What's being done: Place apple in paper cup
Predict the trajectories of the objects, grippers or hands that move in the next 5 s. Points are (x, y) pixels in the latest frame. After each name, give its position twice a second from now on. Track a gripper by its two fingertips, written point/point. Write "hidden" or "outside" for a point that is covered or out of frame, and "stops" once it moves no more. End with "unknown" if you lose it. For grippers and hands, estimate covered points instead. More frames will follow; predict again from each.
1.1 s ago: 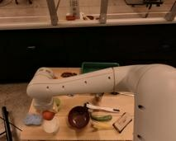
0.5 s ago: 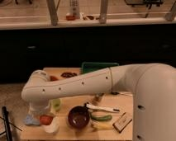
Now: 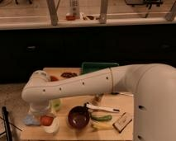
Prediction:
red apple: (47, 120) (46, 121) (46, 122) (50, 126) stops
robot gripper: (40, 121)/(54, 118) (39, 121)/(53, 118) (36, 121)/(54, 117) (28, 122)/(58, 115) (28, 121)/(59, 115) (29, 121)/(59, 114) (29, 120)/(59, 114) stops

